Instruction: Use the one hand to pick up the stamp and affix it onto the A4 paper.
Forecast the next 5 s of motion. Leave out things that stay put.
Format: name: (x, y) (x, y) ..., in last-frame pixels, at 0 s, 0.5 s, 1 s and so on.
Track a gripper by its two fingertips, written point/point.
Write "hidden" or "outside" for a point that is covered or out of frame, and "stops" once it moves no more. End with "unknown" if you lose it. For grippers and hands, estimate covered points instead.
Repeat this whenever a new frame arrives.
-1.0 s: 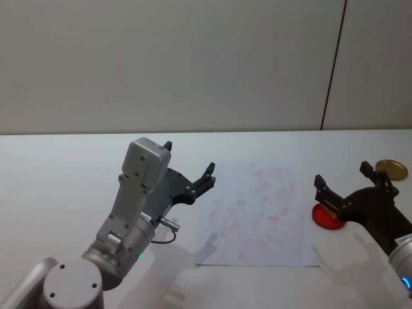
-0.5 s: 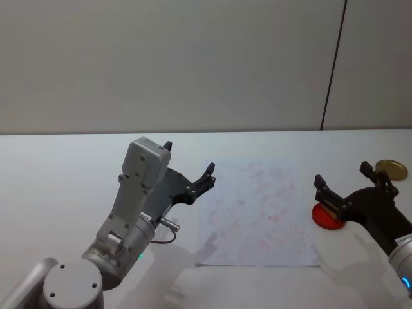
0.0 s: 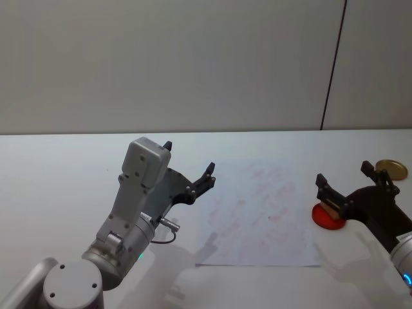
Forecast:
wooden block stamp: (333, 205) (333, 205) (333, 205) (333, 205) (333, 205) (333, 205) (331, 201) (314, 187) (285, 195) (254, 209) (249, 220)
robot's right gripper: (317, 178)/(359, 165) (323, 185)/(363, 173) (325, 198)/(362, 186) (321, 204)/(357, 194) (316, 208)/(350, 198) (318, 206)/(338, 200) (325, 202)/(333, 200) (311, 186)/(319, 183) (270, 192)/(278, 188) (250, 211)/(257, 206) (246, 222)/(253, 217)

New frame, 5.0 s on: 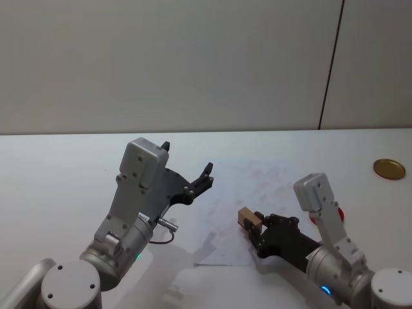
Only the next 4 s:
wooden block stamp: (249, 220) (248, 227) (251, 226) (261, 215) (289, 195) (312, 185) (327, 193) (333, 201) (332, 203)
robot's right gripper: (246, 222)/(253, 217) (245, 231)/(252, 226) (245, 232)/(251, 227) (252, 216)/(259, 211) (279, 189)/(287, 185) (312, 185)/(320, 181) (325, 194)/(333, 190) (326, 200)/(334, 197) (318, 206)/(338, 197)

